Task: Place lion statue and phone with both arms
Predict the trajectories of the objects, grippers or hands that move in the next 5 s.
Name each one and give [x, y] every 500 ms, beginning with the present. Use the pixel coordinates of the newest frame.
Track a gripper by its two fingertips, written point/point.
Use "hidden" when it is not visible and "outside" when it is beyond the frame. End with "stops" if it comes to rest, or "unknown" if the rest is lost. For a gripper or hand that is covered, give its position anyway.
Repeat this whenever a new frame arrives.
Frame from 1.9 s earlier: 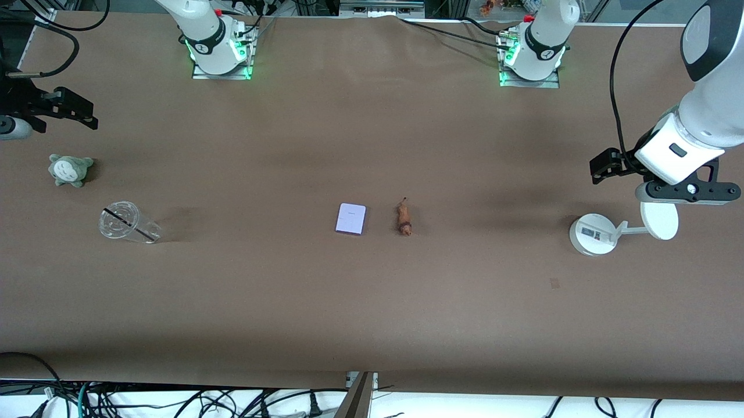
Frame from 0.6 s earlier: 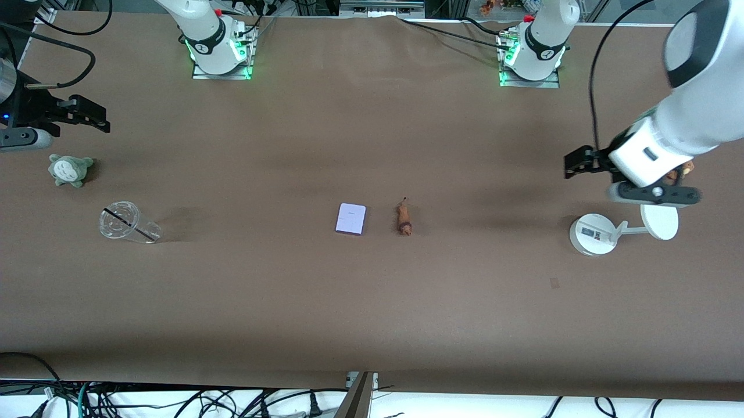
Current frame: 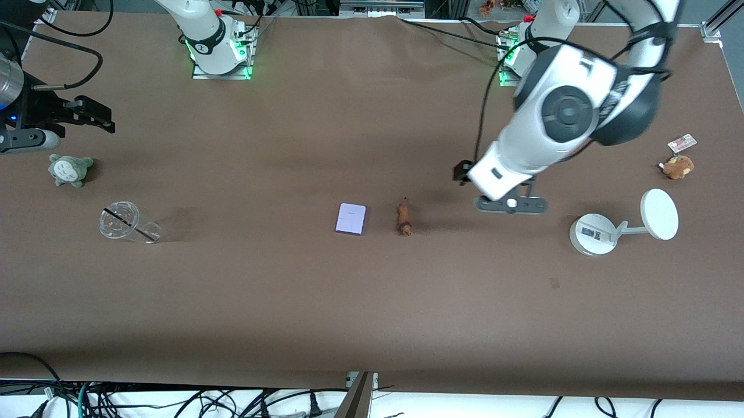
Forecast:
brown lion statue: [403, 217] [403, 217] [403, 217] hidden hidden hidden [543, 235] stops
robot's left gripper: [461, 181]/[500, 183] [396, 194]/[430, 197] [385, 210]/[416, 214] [396, 222]/[412, 224] [445, 231]/[458, 232] [525, 239]/[539, 241] [539, 241]/[552, 243] [539, 237]/[566, 241] [574, 209]/[618, 214] [608, 180]/[656, 182] [640, 173]/[687, 171]
robot's right gripper: [67, 133]/[112, 129] [78, 134]/[123, 131] [79, 134]/[124, 131] [79, 134]/[124, 131] [79, 134]/[124, 131] [87, 135]/[132, 132] [146, 149]/[190, 150] [219, 181]/[258, 185] [276, 212]/[311, 218] [307, 228]/[339, 230] [331, 227]/[362, 227]

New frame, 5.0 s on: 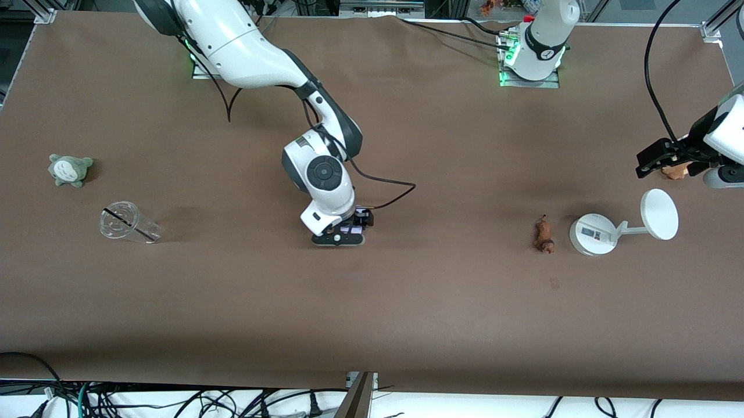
lavender folded phone: [351, 218] [351, 218] [351, 218] [351, 218] [348, 220] [332, 225] [289, 221] [243, 221] [205, 225] [196, 225] [190, 225]
robot's right gripper: [331, 227]/[362, 227] [334, 226]/[364, 226] [332, 227]/[361, 229] [333, 225]/[363, 228] [336, 225]/[362, 228] [316, 231]/[343, 234] [263, 227]/[293, 226] [229, 232]/[258, 228] [187, 238]/[214, 230] [180, 236]/[206, 228] [176, 238]/[201, 229]

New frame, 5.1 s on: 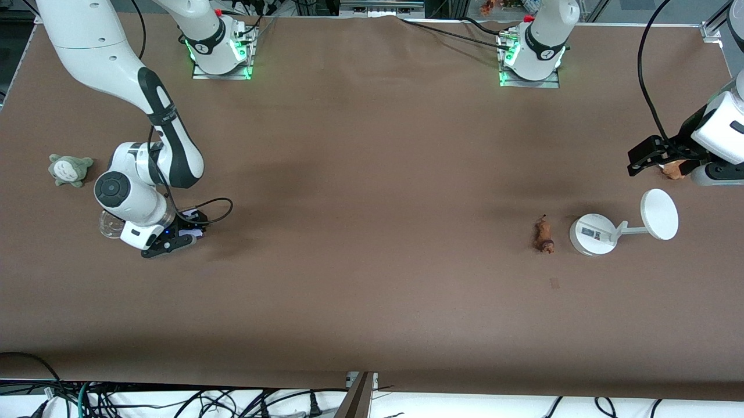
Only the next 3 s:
robot's right gripper: [175, 238]/[201, 229] [160, 235]/[192, 225] [128, 199]/[165, 193] [86, 141]/[130, 141] [75, 125]/[121, 125] [78, 127]/[124, 127] [60, 134]/[104, 134]

